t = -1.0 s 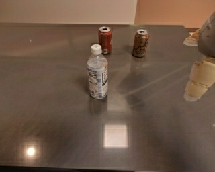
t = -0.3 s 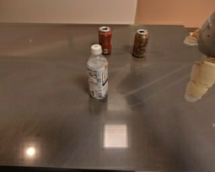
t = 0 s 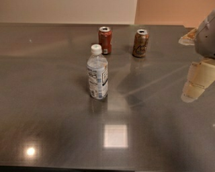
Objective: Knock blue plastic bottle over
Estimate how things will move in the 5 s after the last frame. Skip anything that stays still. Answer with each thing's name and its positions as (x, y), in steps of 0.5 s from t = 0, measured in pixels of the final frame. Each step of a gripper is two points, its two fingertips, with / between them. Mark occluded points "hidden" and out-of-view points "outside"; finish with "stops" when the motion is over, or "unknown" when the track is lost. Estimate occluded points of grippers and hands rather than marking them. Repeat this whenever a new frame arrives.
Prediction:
clear plastic bottle with blue label: (98, 74) (98, 74) (98, 74) (98, 74) (98, 74) (98, 74) (98, 74) (99, 73) (101, 69) (113, 62) (127, 69)
robot gripper: (185, 100)/(179, 41) (168, 95)/(164, 39) (148, 90)/(146, 39) (128, 89)/(129, 40) (111, 91)/(113, 43) (100, 91)/(105, 46) (93, 85)/(100, 53) (91, 76)/(97, 58) (93, 71)/(97, 55) (101, 64)/(104, 50) (114, 70)/(116, 56)

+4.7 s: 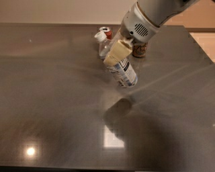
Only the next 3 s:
clear plastic bottle with blue label: (118, 61) (131, 72) (136, 82) (135, 88) (133, 91) (131, 93) (129, 93)
robot gripper: (105, 63)/(107, 50) (118, 74)/(120, 59) (124, 85)/(125, 69) (125, 94)/(126, 78) (124, 101)/(125, 84) (123, 106)/(124, 86) (123, 111)/(123, 81)

